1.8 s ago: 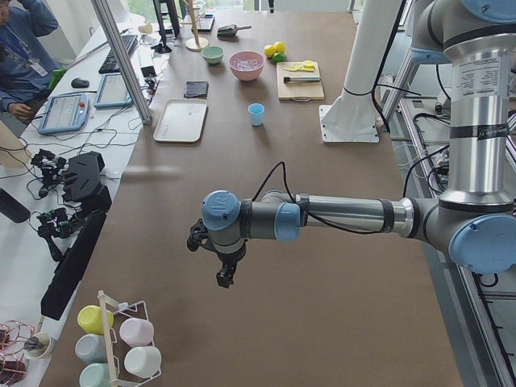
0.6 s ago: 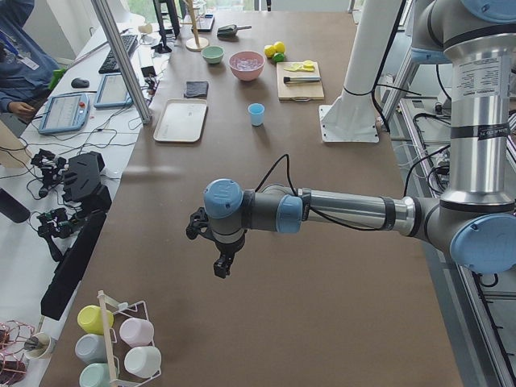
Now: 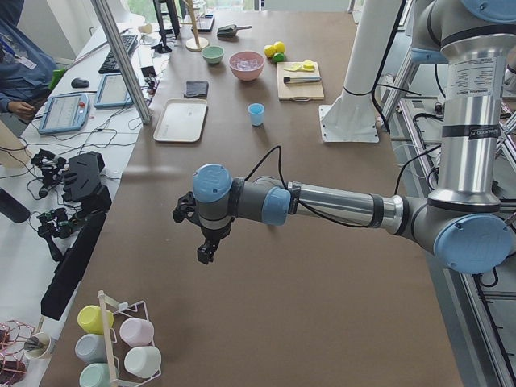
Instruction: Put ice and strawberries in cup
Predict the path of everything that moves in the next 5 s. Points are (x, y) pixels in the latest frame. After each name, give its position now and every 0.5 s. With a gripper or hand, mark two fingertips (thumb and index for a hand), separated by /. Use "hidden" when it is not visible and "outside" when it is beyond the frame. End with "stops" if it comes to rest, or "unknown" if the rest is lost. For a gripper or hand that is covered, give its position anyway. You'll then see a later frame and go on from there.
clear ice cube: (244, 65) (244, 65) (244, 65) (244, 65) (244, 65) (244, 65) (244, 65) (243, 64) (240, 61) (237, 67) (241, 81)
robot's left gripper: (211, 260)/(226, 236) (211, 254)/(224, 229) (212, 248)/(226, 224) stops
robot's right gripper: outside outside (235, 19)/(237, 12) (235, 43)/(237, 34) (236, 55)/(238, 47) (238, 59)/(239, 51) (236, 60)/(236, 53) (236, 60)/(235, 55) (234, 57)/(234, 53) (227, 57)/(228, 54) (235, 78)/(238, 75)

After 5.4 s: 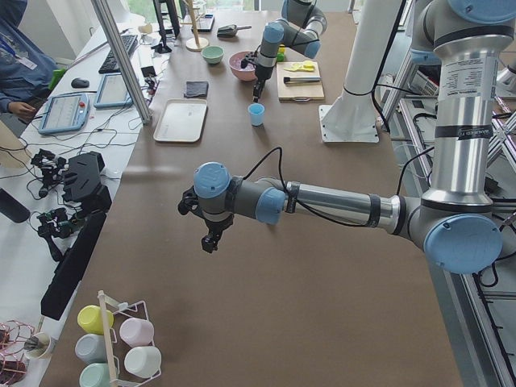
robot's right gripper: (249, 97)/(251, 93) (249, 100)/(251, 96) (248, 100)/(252, 91) (245, 87)/(248, 75) (233, 62)/(233, 52) (235, 53)/(234, 44) (236, 56)/(235, 48) (237, 59)/(236, 52) stops

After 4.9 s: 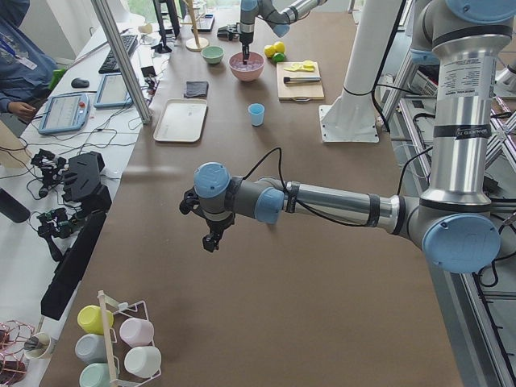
clear ice cube: (245, 63) (244, 57) (245, 68) (247, 83) (251, 98) (255, 103) hidden hidden hidden hidden hidden
robot's right gripper: (237, 58)/(237, 56) (236, 52)/(236, 49) (235, 59)/(236, 57) (242, 81)/(243, 79) (245, 96)/(247, 93) (249, 98)/(250, 96) (250, 96)/(254, 89) (242, 75)/(245, 64) (235, 59)/(235, 49) (238, 56)/(237, 47) (240, 57)/(238, 49)

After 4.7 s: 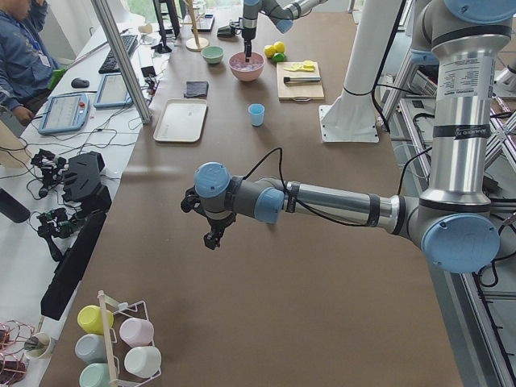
hand on the left: (32, 112)/(34, 118) (32, 112)/(34, 118) (32, 112)/(34, 118) (32, 112)/(34, 118) outside outside outside outside outside (5, 16)/(8, 10) (5, 16)/(8, 10)
robot's right gripper: (240, 56)/(238, 47) (239, 58)/(238, 52) (239, 58)/(238, 53) (237, 61)/(236, 57) (238, 65)/(238, 61) (238, 67)/(238, 63) (238, 66)/(238, 62) (238, 66)/(238, 63) (235, 61)/(235, 59) (230, 58)/(231, 56) (233, 75)/(235, 73)

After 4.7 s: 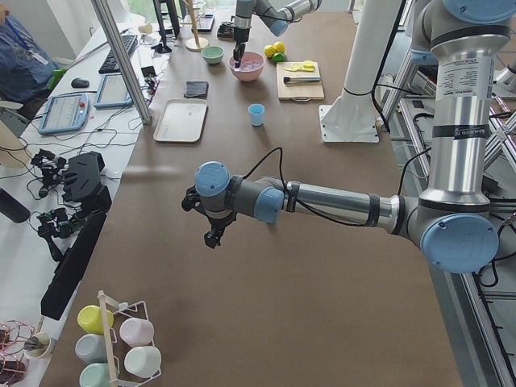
clear ice cube: (236, 68) (244, 82) (252, 96) (256, 103) hidden hidden hidden hidden hidden hidden hidden
hand on the left: (5, 16)/(8, 10) (5, 17)/(8, 10) (5, 17)/(9, 11) (5, 17)/(8, 11) (5, 17)/(7, 11) (8, 19)/(10, 13) (12, 26)/(14, 22) (20, 84)/(22, 88) (28, 105)/(31, 111) (31, 108)/(35, 114) (31, 108)/(35, 114)
robot's left gripper: (218, 244)/(232, 221) (218, 244)/(233, 221) (220, 244)/(234, 221) (221, 244)/(235, 221) (221, 244)/(235, 221) (219, 238)/(233, 215) (213, 225)/(229, 204) (208, 219)/(225, 199) (214, 231)/(227, 209) (231, 234)/(241, 212) (249, 231)/(258, 211)
robot's right gripper: (230, 63)/(231, 61) (240, 84)/(242, 82) (249, 94)/(250, 92) (250, 99)/(253, 95) (241, 86)/(246, 76) (230, 52)/(230, 43) (236, 23)/(234, 15) (254, 4)/outside (262, 4)/outside stops

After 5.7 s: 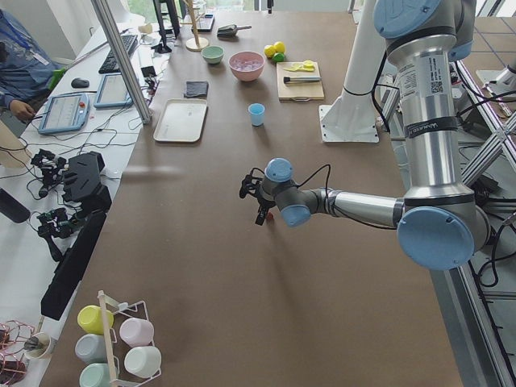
robot's left gripper: (258, 222)/(265, 203) (263, 223)/(269, 207) (265, 222)/(270, 209) (266, 215)/(268, 209) (261, 191)/(264, 184) (257, 140)/(259, 134) (260, 107)/(261, 101) (253, 104)/(254, 98) (251, 108)/(254, 92) (248, 116)/(251, 98) (232, 142)/(236, 123)

